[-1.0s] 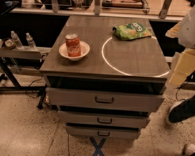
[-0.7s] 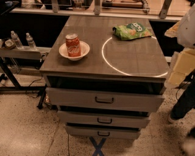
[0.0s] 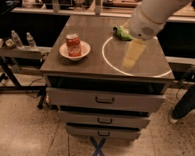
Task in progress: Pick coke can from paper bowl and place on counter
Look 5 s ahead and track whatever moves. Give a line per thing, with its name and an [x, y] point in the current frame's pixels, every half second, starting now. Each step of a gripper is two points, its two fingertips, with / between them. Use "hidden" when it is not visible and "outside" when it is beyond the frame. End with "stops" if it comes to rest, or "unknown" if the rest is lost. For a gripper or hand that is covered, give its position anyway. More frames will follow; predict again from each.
red coke can: [74, 45] [73, 46] [74, 45] [73, 45] [74, 43] [75, 38] [77, 26] [76, 25] [75, 19] [79, 15] [85, 16]
robot gripper with yellow fingers: [126, 67]/[121, 27] [95, 60]/[94, 24] [74, 55]/[76, 25] [69, 52]/[72, 32] [70, 48]/[72, 37] [71, 42]/[74, 32] [73, 30]/[75, 21] [72, 29]/[74, 20] [71, 24]/[73, 15] [75, 19]/[77, 11] [81, 20]/[82, 12]

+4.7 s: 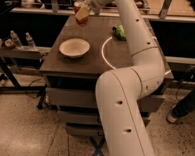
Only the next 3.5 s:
red coke can: [81, 14] [87, 17] [90, 23] [92, 29] stops
robot gripper with yellow fingers: [77, 18]/[79, 10] [82, 21]/[84, 13] [86, 27]/[87, 19] [87, 32]/[89, 24] [88, 32]/[90, 24] [86, 31]/[89, 20] [92, 23]/[95, 11] outside

